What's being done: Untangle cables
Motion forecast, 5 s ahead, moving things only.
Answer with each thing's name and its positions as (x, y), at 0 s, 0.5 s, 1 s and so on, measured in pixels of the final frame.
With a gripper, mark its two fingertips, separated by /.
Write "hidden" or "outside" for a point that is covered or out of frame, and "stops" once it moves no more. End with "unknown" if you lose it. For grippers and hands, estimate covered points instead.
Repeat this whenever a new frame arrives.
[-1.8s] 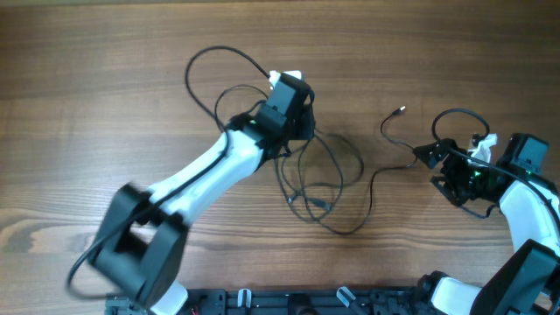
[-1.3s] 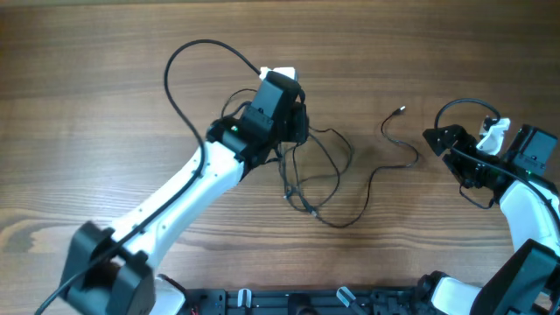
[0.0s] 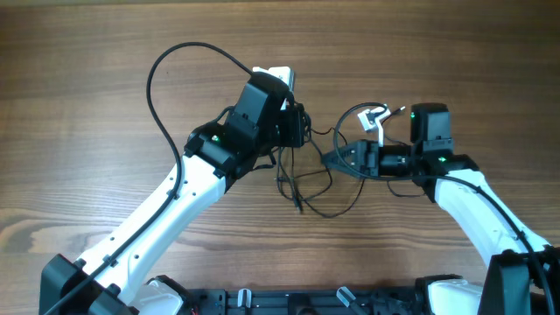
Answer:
thick black USB cable: (298, 164) (298, 164) (304, 171) (314, 169) (324, 168) (323, 168) (322, 168) (322, 168) (326, 173) (331, 180) (328, 181)
long black cable: (295, 151) (295, 151) (306, 157) (316, 154) (326, 151) (323, 152) (321, 153) (320, 153) (323, 157) (327, 162) (325, 163)
robot's left gripper: (299, 116)/(299, 116) (295, 118)/(295, 118) (320, 134)/(320, 134) (332, 134)/(332, 134) (318, 121)/(328, 128) (312, 124)/(327, 123) (301, 133)/(318, 127) (302, 131)/(319, 128) (303, 132)/(303, 132) (290, 123)/(320, 128) (322, 133)/(322, 133)
robot's right gripper: (323, 159)/(331, 161) (326, 161)/(337, 164) (324, 138)/(326, 136) (328, 128)/(328, 127) (348, 134)/(348, 134) (341, 139)/(341, 139) (341, 139)/(341, 139) (341, 139)/(341, 139) (356, 156)/(356, 156) (343, 146)/(343, 146) (338, 151)/(339, 151)

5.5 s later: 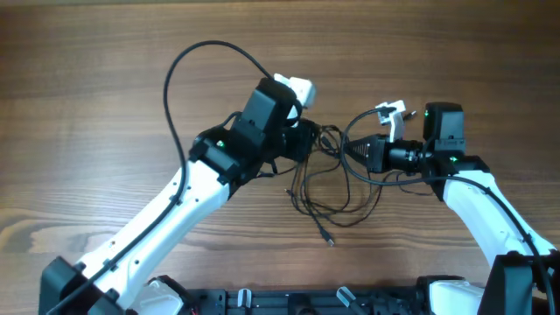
thick black USB cable: (326, 182) (324, 183) (323, 185) (320, 185) (317, 184) (315, 182) (341, 172) (436, 151) (448, 157) (442, 166) (441, 167)
long black cable: (322, 164) (314, 164) (305, 164) (300, 164) (297, 164) (308, 161) (283, 157) (167, 154) (173, 147) (201, 140) (201, 140)
thin kinked black cable: (353, 171) (352, 172) (351, 173) (349, 173) (347, 171) (348, 170) (335, 165) (267, 143) (276, 143) (299, 147) (299, 147)
robot's left gripper: (304, 126)/(317, 131) (310, 138)/(325, 145) (297, 137)/(311, 140) (290, 128)/(291, 128) (293, 126)/(293, 126) (286, 126)/(286, 126) (247, 124)/(248, 124) (97, 135)/(97, 135) (199, 94)/(199, 94) (210, 100)/(210, 100) (210, 100)/(210, 100)
robot's right gripper: (344, 147)/(344, 147) (341, 149)/(341, 149) (341, 149)/(341, 149) (338, 147)/(356, 149) (309, 165)/(319, 155) (308, 153)/(325, 142) (402, 113)/(402, 113) (528, 122)/(528, 123) (497, 122)/(506, 146) (489, 146)/(513, 186) (426, 145)/(451, 175)

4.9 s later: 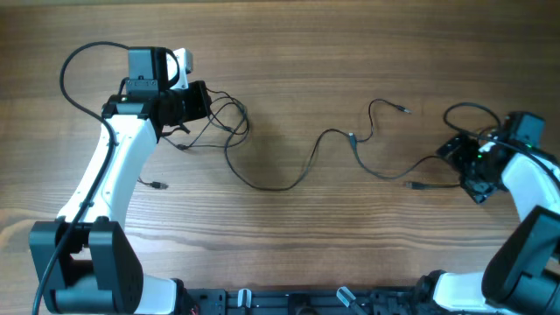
thick black USB cable: (442, 166) (439, 168) (445, 169) (451, 170) (451, 170) (475, 162) (516, 149) (541, 142) stops
long black cable: (201, 140) (201, 140) (201, 141) (201, 142) (201, 142) (202, 142) (203, 142) (213, 136) (237, 121) (260, 112) (298, 118)
thin kinked black cable: (299, 147) (299, 147) (299, 147) (299, 147) (299, 147) (299, 147) (299, 147) (301, 146) (304, 145) (309, 145) (322, 148)
robot's left gripper: (210, 100)/(210, 100) (210, 102)/(210, 102) (210, 119)/(211, 119) (210, 125)/(211, 125) (210, 125)/(210, 125) (210, 126)/(210, 126) (210, 127)/(210, 127) (233, 120)/(233, 120) (258, 95)/(258, 95) (261, 93)/(261, 93) (182, 81)/(182, 81)
robot's right gripper: (438, 152)/(462, 183) (429, 160)/(434, 165) (440, 179)/(460, 191) (436, 154)/(462, 184) (428, 172)/(456, 202) (448, 165)/(448, 166) outside outside (380, 87)/(405, 89) (271, 116)/(301, 111) (381, 120)/(415, 139)

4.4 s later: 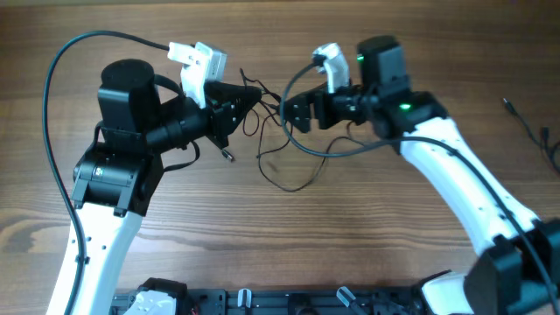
long black cable: (252, 110) (291, 117) (329, 123) (367, 109) (446, 114) (464, 103) (406, 125) (349, 148) (346, 155) (345, 157) (352, 149)
thin kinked black cable: (306, 144) (319, 147) (332, 150) (339, 147) (363, 140) (337, 142) (296, 153) (255, 165) stops
robot's left gripper: (258, 92)/(259, 92) (186, 79)/(186, 79) (210, 87)/(214, 87) (258, 106)/(280, 105) (327, 152)/(361, 159) (271, 154)/(303, 133) (204, 135)/(232, 110) (210, 133)/(240, 110) stops
robot's right gripper: (277, 110)/(305, 98) (370, 120)/(405, 138) (319, 106)/(347, 116) (357, 67)/(357, 67) (503, 51)/(503, 51) outside (448, 108)/(452, 110) (339, 151)/(345, 153) (333, 157)/(354, 146) (326, 132)/(363, 149) (340, 157)/(340, 157)

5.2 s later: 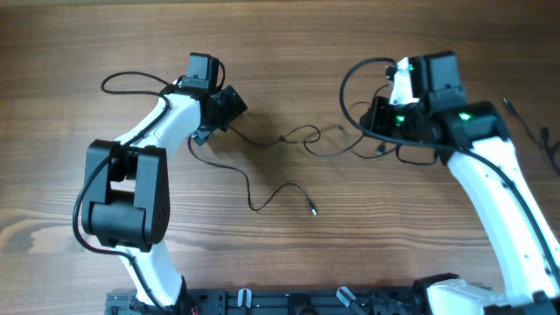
long black cable: (363, 140) (391, 143) (418, 151) (384, 140) (370, 141) (380, 119) (442, 33) (507, 40) (502, 50) (503, 54) (507, 60)
thin kinked black cable: (252, 163) (253, 159) (241, 156) stops
robot's left gripper: (210, 132)/(240, 110) (210, 132)/(240, 110) (167, 138)/(169, 137) (173, 133)/(175, 132) (189, 129)/(195, 125) (189, 129)/(199, 123) (189, 130)/(201, 123) (189, 132)/(203, 123) (184, 136)/(217, 117) (184, 136)/(217, 116) (151, 128)/(185, 99)
robot's right gripper: (361, 121)/(361, 121) (440, 127)/(441, 127) (451, 122)/(451, 122) (377, 105)/(378, 105) (364, 126)/(401, 137) (347, 154)/(367, 158) (475, 9)/(476, 9) outside (547, 59)/outside (435, 72)/(473, 97) (302, 72)/(343, 73)

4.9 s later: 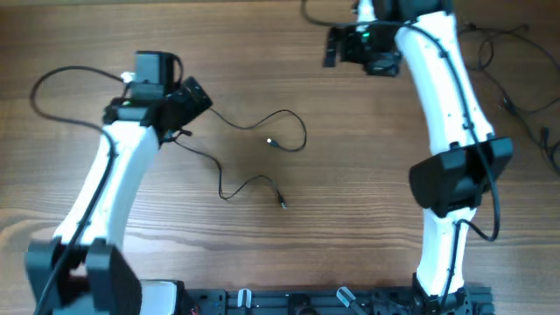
thin kinked black cable: (243, 151) (232, 154) (222, 159) (217, 167) (217, 171) (283, 114) (403, 51) (412, 54) stops
robot's left gripper: (168, 125)/(203, 99) (109, 161)/(137, 123) (111, 167)/(140, 130) (104, 162)/(135, 123) (106, 167)/(136, 128) stops
robot's right gripper: (325, 64)/(367, 71) (284, 121)/(316, 115) (272, 153)/(272, 153) (244, 187)/(251, 179) (244, 205)/(253, 183) (317, 114)/(317, 113) (426, 63)/(426, 63) (426, 64)/(426, 64) (457, 16)/(514, 7) (542, 14)/outside outside

